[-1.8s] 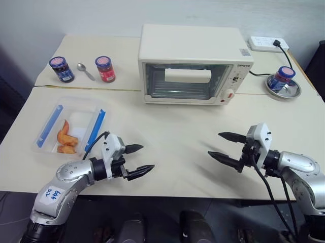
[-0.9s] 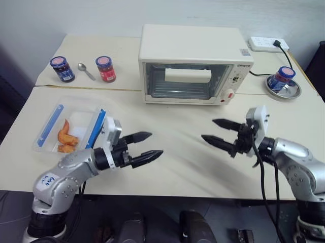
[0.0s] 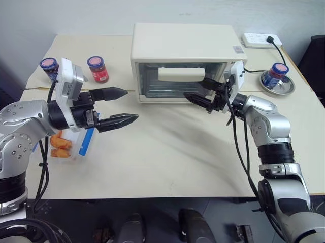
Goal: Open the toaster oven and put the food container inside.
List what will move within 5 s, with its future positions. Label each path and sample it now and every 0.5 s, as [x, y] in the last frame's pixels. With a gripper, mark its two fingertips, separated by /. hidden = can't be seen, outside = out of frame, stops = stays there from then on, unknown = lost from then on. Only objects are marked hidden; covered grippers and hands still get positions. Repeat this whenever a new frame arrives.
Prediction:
glass toaster oven door: [179, 81] [181, 91] [181, 100] [182, 110] [181, 121] [182, 121] [184, 121] [184, 121] stops
clear food container with blue clips and chicken wings: [64, 131] [66, 131] [67, 130] [68, 130] [69, 129] [71, 128] [74, 126] [74, 126] [75, 126] [81, 127] [88, 124]
left gripper: [128, 92]/[139, 116] [126, 78]/[134, 91] [141, 91]/[144, 99] [155, 103]/[155, 107] [134, 125]/[137, 124] [96, 127]/[107, 120] [61, 127]/[74, 118] [40, 132]/[44, 128] [44, 137]/[48, 134] [61, 139]/[65, 136] [70, 139]/[74, 136]
right gripper: [197, 80]/[183, 94] [198, 98]/[183, 110] [207, 109]/[193, 123] [216, 119]/[203, 135] [222, 122]/[211, 141] [208, 114]/[202, 134] [195, 107]/[194, 129] [194, 111]/[192, 133] [192, 116]/[189, 137] [195, 115]/[191, 137] [204, 115]/[199, 136]

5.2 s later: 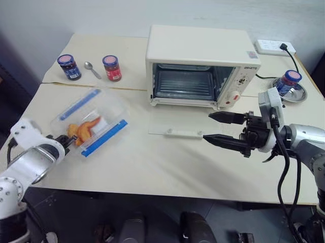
glass toaster oven door: [186, 122] [185, 122] [185, 121] [184, 121] [184, 121] [185, 121] [185, 121] [182, 120] [180, 120] [178, 120] [180, 119]
clear food container with blue clips and chicken wings: [90, 122] [147, 109] [181, 105] [184, 109] [182, 111] [183, 112] [184, 99] [184, 86] [180, 78] [179, 76] [182, 77]
left gripper: [71, 138]/[76, 136] [118, 107]/[120, 116] [152, 98]/[155, 105] [149, 96]/[151, 101] [141, 94]/[142, 97] [153, 130]/[152, 132] [165, 120]/[164, 123] [162, 102]/[162, 104] [159, 91]/[159, 93] [142, 90]/[144, 102] [125, 92]/[129, 118]
right gripper: [208, 115]/[203, 137] [218, 123]/[210, 143] [232, 125]/[220, 144] [229, 128]/[219, 144] [223, 132]/[217, 145] [198, 144]/[198, 146] [192, 119]/[192, 121] [187, 110]/[188, 112] [191, 99]/[191, 101] [206, 120]/[206, 122] [214, 136]/[214, 138]

